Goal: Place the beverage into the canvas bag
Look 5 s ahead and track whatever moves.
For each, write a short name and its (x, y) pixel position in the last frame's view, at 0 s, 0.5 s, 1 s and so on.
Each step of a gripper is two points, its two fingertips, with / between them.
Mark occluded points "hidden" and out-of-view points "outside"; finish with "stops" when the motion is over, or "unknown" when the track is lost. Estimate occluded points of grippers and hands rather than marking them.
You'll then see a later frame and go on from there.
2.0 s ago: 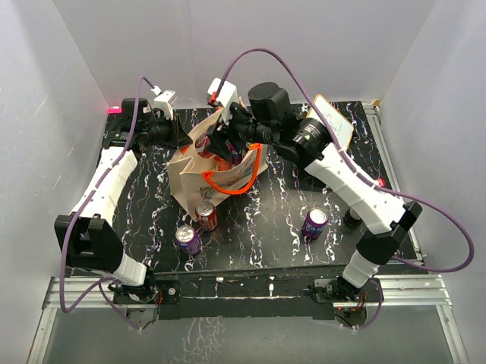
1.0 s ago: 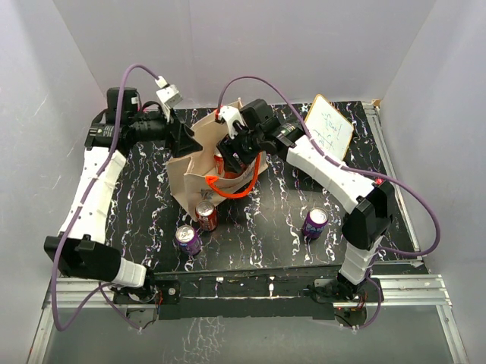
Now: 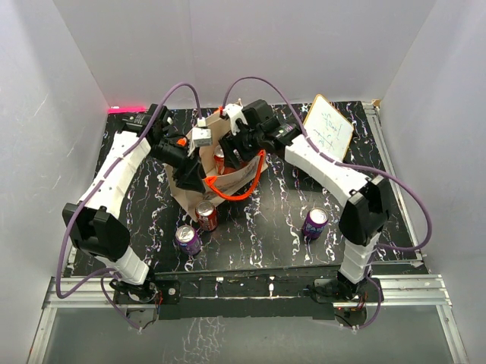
red cola can: (232, 167) (227, 167) (227, 170) (228, 173) hidden hidden hidden hidden hidden (213, 183) hidden
robot's left gripper: (205, 179)/(206, 191) (206, 182)/(206, 195) (207, 181)/(207, 195) (207, 181)/(207, 195) (206, 181)/(207, 195) (206, 181)/(207, 195) (206, 179)/(208, 193) (205, 175)/(208, 190) (203, 170)/(208, 186) (200, 186)/(201, 196) (202, 194)/(202, 203)
robot's right gripper: (226, 164)/(239, 152) (225, 168)/(237, 155) (225, 173)/(236, 160) (227, 177)/(236, 163) (227, 177)/(236, 163) (225, 178)/(236, 162) (221, 176)/(233, 157) (217, 165)/(230, 145) (220, 144)/(236, 124) (230, 173)/(239, 158) (234, 185)/(241, 170)

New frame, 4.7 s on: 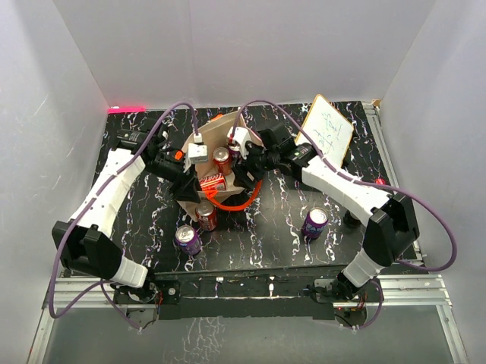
red cola can: (213, 183) hidden hidden hidden (211, 182) (209, 183) (208, 184) (209, 186) (210, 184) (211, 179) (205, 164)
robot's left gripper: (200, 191)/(201, 201) (203, 190)/(204, 199) (204, 178)/(208, 191) (189, 159)/(197, 178) (171, 159)/(184, 177) (167, 160)/(181, 174) (167, 159)/(181, 173) (167, 159)/(181, 173) (167, 158)/(181, 173) (168, 157)/(181, 171) (168, 144)/(182, 158)
robot's right gripper: (235, 183)/(242, 168) (226, 172)/(233, 158) (215, 172)/(221, 155) (210, 181)/(210, 160) (215, 193)/(209, 171) (217, 198)/(208, 176) (218, 197)/(208, 175) (220, 201)/(210, 179) (218, 197)/(212, 182) (216, 194)/(213, 179) (210, 172)/(211, 156)

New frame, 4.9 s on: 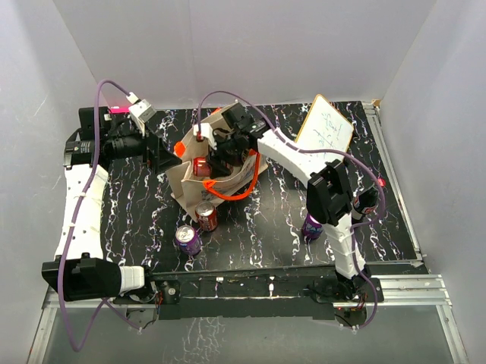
red cola can: (205, 167) (204, 147) (204, 129) (206, 114) (208, 106) (207, 112) (208, 111) (211, 114) (216, 122) (226, 138) (233, 152)
robot's left gripper: (168, 145)/(182, 160) (168, 138)/(182, 151) (175, 112)/(189, 116) (196, 106)/(207, 104) (200, 106)/(210, 103) (203, 108)/(212, 106) (205, 106)/(213, 106) (208, 107)/(215, 107) (206, 110)/(215, 112) (224, 125)/(234, 134) (230, 133)/(238, 144)
robot's right gripper: (210, 176)/(211, 160) (208, 157)/(213, 142) (204, 137)/(213, 122) (204, 115)/(214, 98) (205, 119)/(215, 102) (204, 126)/(214, 109) (206, 124)/(217, 108) (209, 131)/(224, 108) (217, 133)/(233, 109) (259, 102)/(284, 84) (264, 99)/(289, 82)

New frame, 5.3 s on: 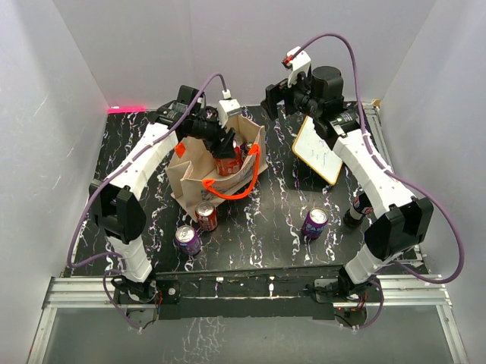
red cola can: (229, 158) (231, 163) (232, 168) (232, 171) stops
robot's left gripper: (230, 143)/(237, 156) (236, 149)/(240, 163) (236, 159)/(237, 174) (236, 161)/(235, 175) stops
robot's right gripper: (262, 102)/(287, 87) (263, 102)/(288, 88) (261, 106)/(286, 93) (260, 106)/(285, 93) (261, 107)/(285, 93) (261, 107)/(285, 94) (261, 110)/(285, 97) (262, 113)/(286, 101) stops

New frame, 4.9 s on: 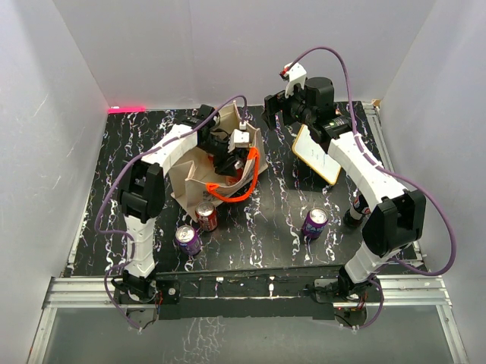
red cola can: (235, 172) (234, 172) (229, 178) (228, 180) (230, 177) (230, 177) (227, 175) (226, 175) stops
robot's left gripper: (238, 163)/(238, 177) (237, 163)/(236, 178) (232, 169)/(228, 183) (231, 172)/(227, 186) (233, 167)/(231, 181) (233, 167)/(231, 181) (233, 166)/(231, 183) (233, 165)/(231, 183) (232, 157)/(231, 179) (229, 153)/(231, 175) (228, 137)/(232, 161)

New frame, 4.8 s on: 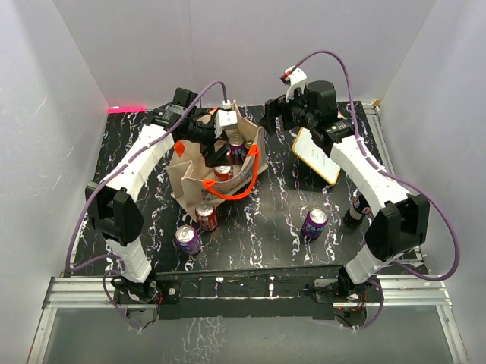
purple soda can: (314, 223) (314, 223) (314, 223) (314, 223) (314, 223) (314, 223) (314, 223) (292, 183) (264, 142) (231, 140) (216, 145)
robot's left gripper: (228, 140)/(232, 164) (212, 123)/(225, 143) (176, 106)/(200, 121) (171, 108)/(196, 121) (172, 108)/(197, 120) (173, 108)/(197, 120) (172, 107)/(197, 119) (170, 126)/(194, 134) (165, 142)/(189, 151) (168, 151)/(191, 158) (169, 162)/(191, 168)
robot's right gripper: (260, 121)/(283, 108) (272, 137)/(294, 119) (305, 197)/(318, 173) (313, 227)/(322, 205) (308, 232)/(318, 211) (312, 233)/(324, 212) (314, 229)/(323, 214) (292, 185)/(304, 170) (269, 149)/(282, 132) (233, 145)/(244, 129) (219, 150)/(229, 136)

